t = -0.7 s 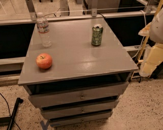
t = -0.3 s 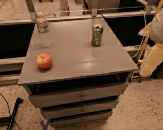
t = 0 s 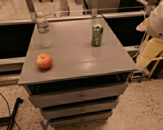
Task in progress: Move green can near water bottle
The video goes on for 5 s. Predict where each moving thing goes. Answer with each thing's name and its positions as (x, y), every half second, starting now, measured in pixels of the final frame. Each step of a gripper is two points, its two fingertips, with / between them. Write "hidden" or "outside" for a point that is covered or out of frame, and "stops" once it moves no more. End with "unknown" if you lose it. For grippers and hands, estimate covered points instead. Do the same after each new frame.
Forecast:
green can: (97, 35) (97, 35) (97, 35) (97, 35) (97, 35) (97, 35) (97, 35) (97, 31) (98, 26) (87, 18) (75, 22)
robot gripper with yellow fingers: (139, 68)/(144, 44) (127, 45)/(133, 27) (114, 32)/(121, 18) (103, 27)/(109, 15) (97, 30)/(103, 19) (94, 34)/(99, 22) (92, 36)/(97, 25) (94, 31)/(98, 23) (95, 27)/(98, 20) (84, 20)/(88, 14) (72, 22)/(76, 16)

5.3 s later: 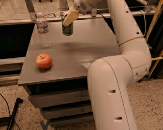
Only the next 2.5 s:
green can: (67, 24) (66, 27) (64, 29) (63, 31) stops
robot gripper with yellow fingers: (65, 24)/(68, 18) (63, 27)/(66, 20) (61, 30)/(65, 23) (60, 32)/(63, 25) (59, 33)/(63, 24) (59, 35)/(62, 24)

